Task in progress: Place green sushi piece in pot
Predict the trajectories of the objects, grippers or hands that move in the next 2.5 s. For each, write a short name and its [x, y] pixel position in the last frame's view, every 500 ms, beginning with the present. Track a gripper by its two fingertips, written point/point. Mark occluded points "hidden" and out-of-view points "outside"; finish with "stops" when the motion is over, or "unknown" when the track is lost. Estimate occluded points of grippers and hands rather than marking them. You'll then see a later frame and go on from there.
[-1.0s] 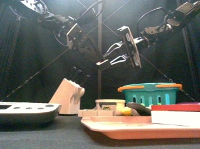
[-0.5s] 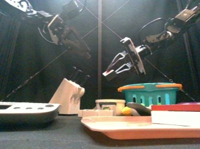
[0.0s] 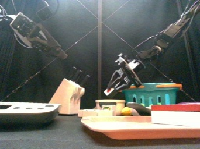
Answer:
robot's left gripper: [67, 53]/[59, 45] [60, 60]/[50, 51] [59, 61]/[48, 51] [59, 61]/[48, 51] stops
robot's right gripper: [108, 84]/[113, 90] [105, 88]/[110, 91] [106, 91]/[111, 94] [103, 90]/[111, 94] stops

